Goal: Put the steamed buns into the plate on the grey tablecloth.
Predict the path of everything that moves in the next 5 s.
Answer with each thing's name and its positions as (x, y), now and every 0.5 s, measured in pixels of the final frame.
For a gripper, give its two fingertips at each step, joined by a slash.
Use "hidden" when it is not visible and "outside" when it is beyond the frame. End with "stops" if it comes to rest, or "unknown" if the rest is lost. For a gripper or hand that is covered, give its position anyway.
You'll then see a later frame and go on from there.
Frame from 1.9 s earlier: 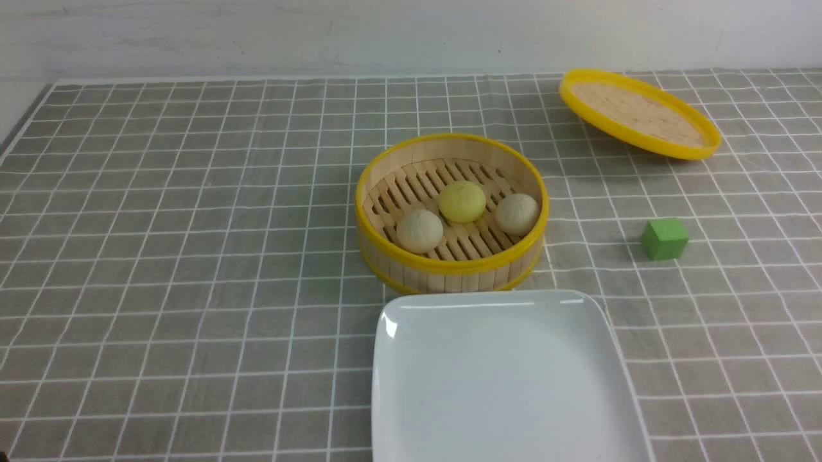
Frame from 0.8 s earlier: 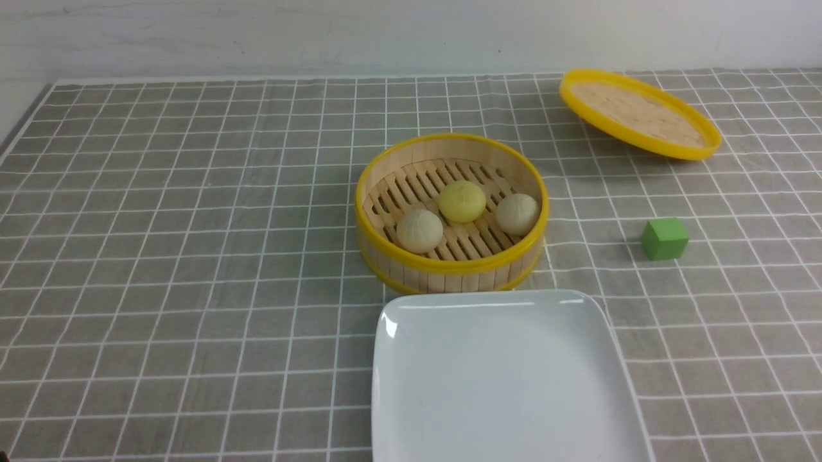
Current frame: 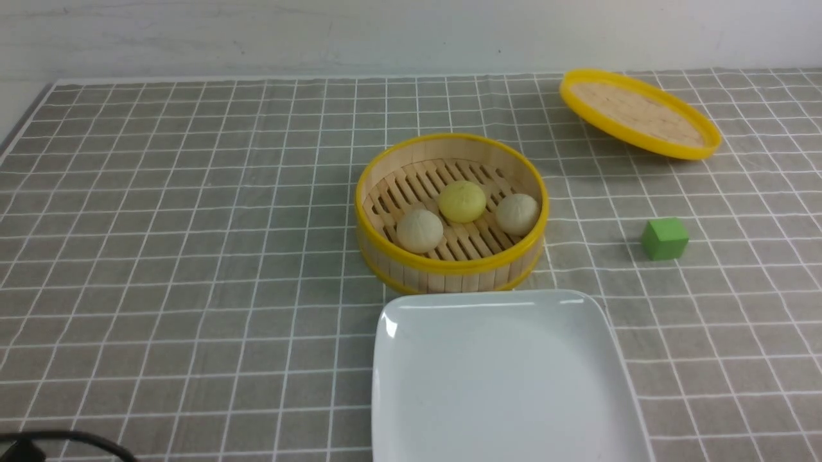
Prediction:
white steamed bun: (516, 213) (516, 213) (516, 213) (516, 213) (516, 213) (541, 271) (566, 330) (577, 389) stops
yellow steamed bun: (462, 201) (462, 201) (462, 201) (462, 201) (462, 201) (462, 201) (462, 201) (462, 201) (462, 201) (462, 201) (517, 203)
robot's left gripper: outside/(26, 456) (53, 428)/(46, 407) (63, 437)/(63, 437) (124, 445)/(125, 445) (124, 434)/(127, 433) (122, 434)/(128, 432) (120, 434)/(127, 431) (119, 422)/(129, 418) (118, 414)/(130, 409) (109, 409)/(134, 399) (98, 411)/(128, 400)
robot's right gripper: outside outside outside (555, 232)/(579, 224) (509, 200)/(533, 187) (520, 185)/(522, 184) (596, 220)/(599, 219) (570, 372)/(580, 369) (529, 265)/(567, 252) (450, 183)/(472, 178) (459, 186)/(460, 186)

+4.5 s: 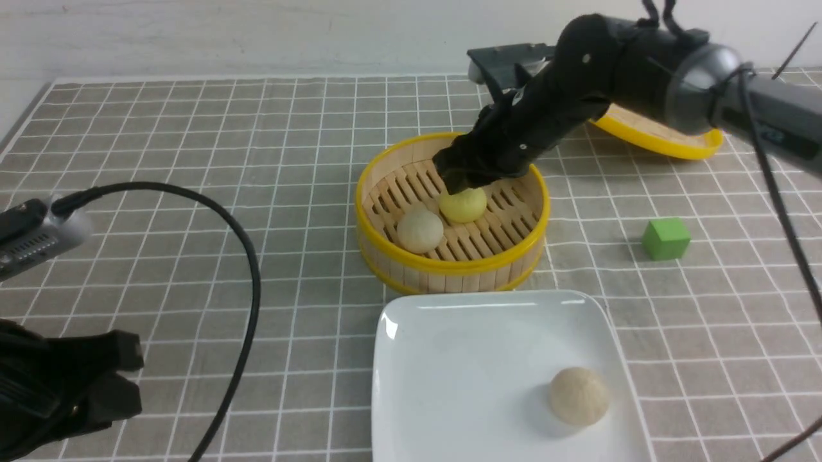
yellow steamed bun: (462, 201) (517, 203) (572, 204) (567, 293) (548, 353) (539, 357) stops
white steamed bun: (420, 231) (420, 231) (420, 231) (420, 231) (420, 231) (420, 231) (420, 231) (420, 231) (410, 157) (415, 196) (434, 344)
robot's left gripper: (109, 409)/(134, 399) (98, 411)/(128, 400) (95, 410)/(127, 398) (95, 406)/(126, 394) (96, 404)/(126, 395) (217, 264)/(217, 264) (394, 201)/(421, 198) (404, 207)/(433, 215) (411, 189)/(413, 190) (368, 124)/(371, 125) (425, 374)/(436, 377)
robot's right gripper: (450, 183)/(472, 178) (459, 186)/(460, 186) (546, 91)/(548, 91) (566, 307)/(569, 306) (528, 321)/(559, 315) (728, 251)/(728, 251) outside outside outside outside outside

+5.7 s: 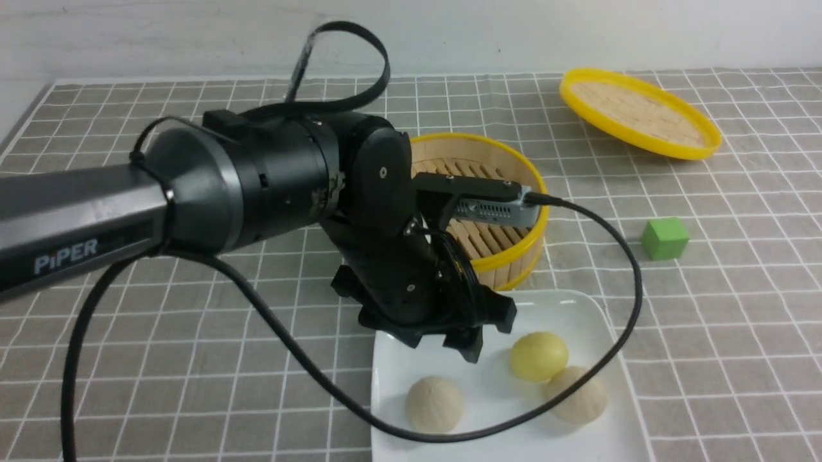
robot's left gripper: (424, 339)/(476, 352) (429, 337)/(463, 347) (429, 338)/(450, 344) (410, 270)/(421, 274) (139, 203)/(140, 203) (163, 333)/(164, 333) (183, 367)/(185, 368) (18, 408)/(23, 407) outside stops

